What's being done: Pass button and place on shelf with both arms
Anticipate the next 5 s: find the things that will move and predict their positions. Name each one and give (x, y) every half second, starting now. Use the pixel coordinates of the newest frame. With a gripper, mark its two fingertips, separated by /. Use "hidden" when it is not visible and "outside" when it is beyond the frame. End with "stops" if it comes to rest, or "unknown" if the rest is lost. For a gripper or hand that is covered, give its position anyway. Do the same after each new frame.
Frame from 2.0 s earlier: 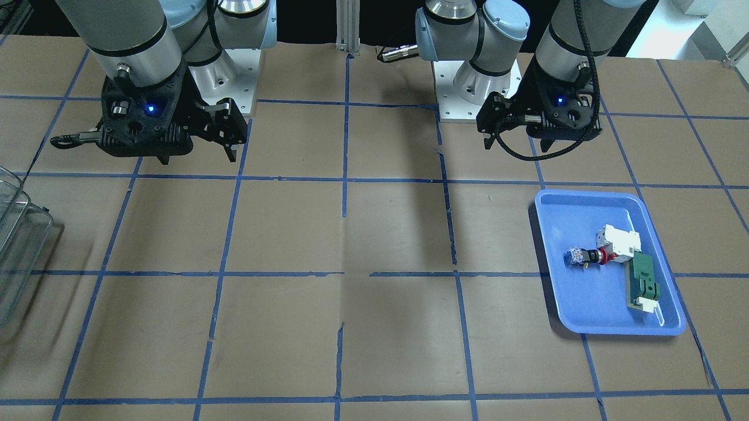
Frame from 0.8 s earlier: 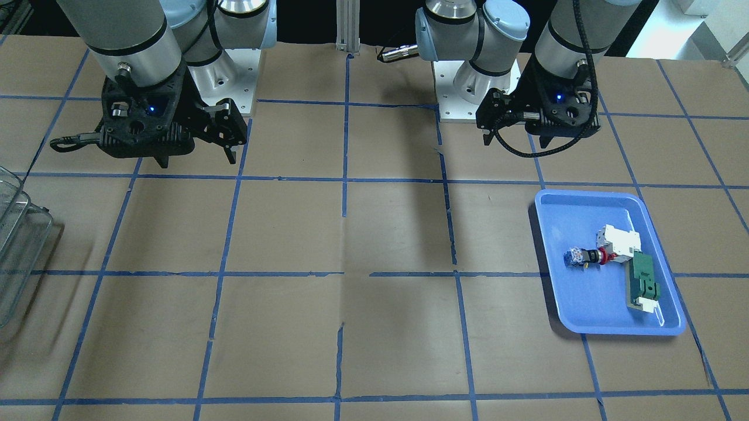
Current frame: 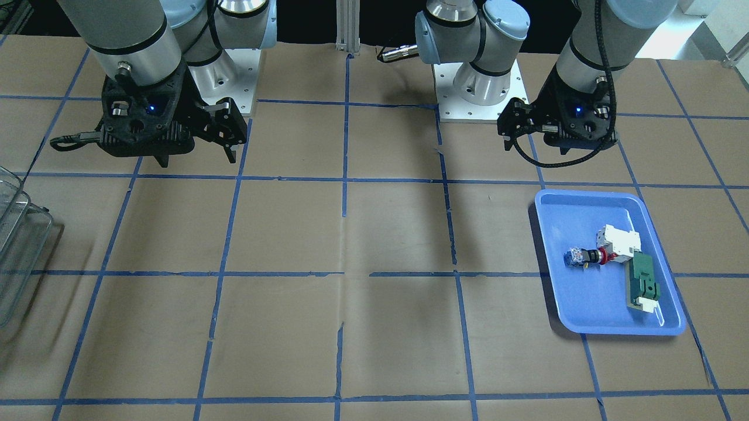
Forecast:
red-capped push button: (586, 256) (586, 256) (586, 256) (586, 256) (586, 256) (586, 256) (586, 256) (586, 256) (588, 259) (583, 262) (560, 259)
robot's left gripper: (559, 151)/(508, 147) (612, 158)/(562, 146) (664, 185)/(619, 161) (669, 225)/(630, 195) (652, 262)/(620, 227) (635, 274)/(610, 239) (628, 276)/(607, 240) (618, 281)/(599, 245) (611, 281)/(595, 248) (603, 274)/(597, 258) (607, 270)/(599, 255)

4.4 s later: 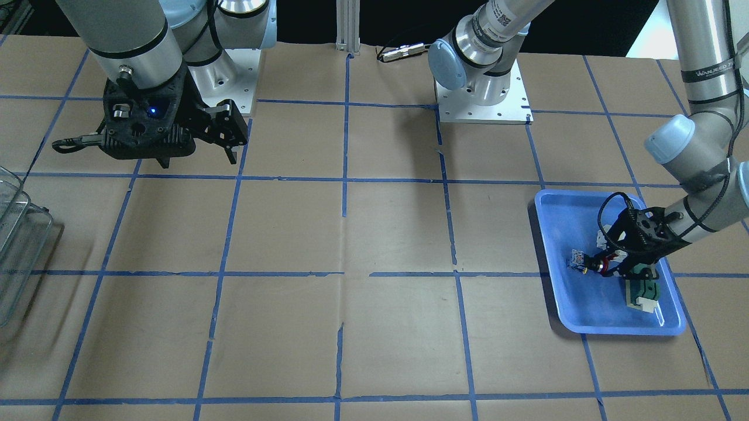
red-capped push button: (590, 263) (567, 260) (544, 257) (505, 246) (454, 229) (402, 211) (377, 186) (371, 176) (370, 171) (367, 165) (365, 159)
robot's left gripper: (603, 274)/(596, 258) (607, 272)/(600, 257) (584, 268)/(575, 251) (499, 262)/(489, 244) (442, 241)/(433, 221) (407, 218)/(399, 197) (391, 198)/(384, 177) (390, 189)/(382, 167) (384, 184)/(375, 162) stops
robot's right gripper: (232, 159)/(170, 163) (232, 159)/(170, 163) (240, 157)/(179, 161) (280, 139)/(224, 159) (296, 122)/(253, 165) (324, 127)/(301, 178) (348, 151)/(341, 201) (350, 155)/(345, 204) (365, 146)/(358, 195) (371, 144)/(362, 191) (371, 150)/(365, 181)

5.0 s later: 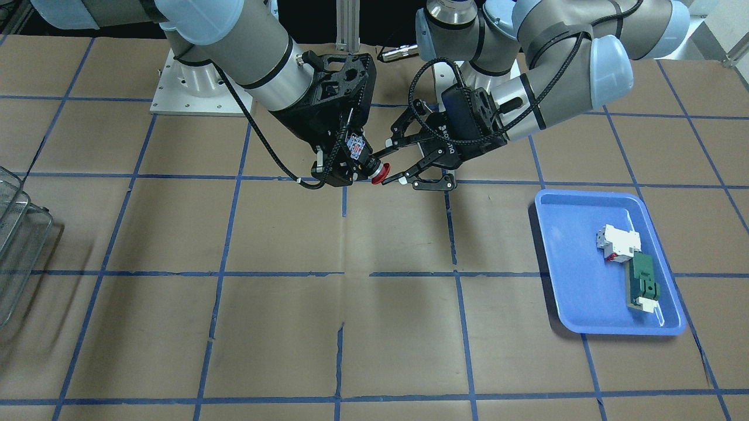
red-capped push button: (365, 159) (366, 152) (366, 146) (350, 141) (320, 139) (290, 136) (235, 151) hidden hidden hidden hidden
robot's left gripper: (382, 181)/(374, 159) (384, 180)/(374, 155) (400, 187)/(376, 135) (407, 187)/(380, 136) (415, 183)/(386, 134) (434, 184)/(401, 139) (509, 187)/(463, 160) (565, 151)/(513, 150) (574, 145)/(524, 152) (543, 146)/(493, 147) (541, 144)/(489, 139)
robot's right gripper: (371, 151)/(366, 181) (371, 153)/(367, 175) (370, 150)/(367, 169) (369, 152)/(367, 164) (354, 162)/(354, 162) (310, 167)/(310, 167) (204, 190)/(204, 190) (28, 246)/(28, 246) outside outside outside

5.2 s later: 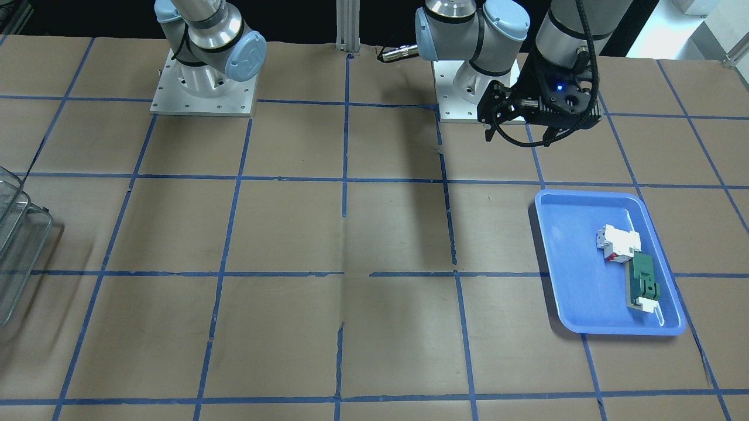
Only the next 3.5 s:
robot's right gripper: outside (50, 155)/outside (192, 159)/(132, 181) (266, 160)/(206, 172) (232, 137)/(171, 144) (218, 146)/(157, 150) (216, 152)/(153, 155) (214, 155)/(150, 157)

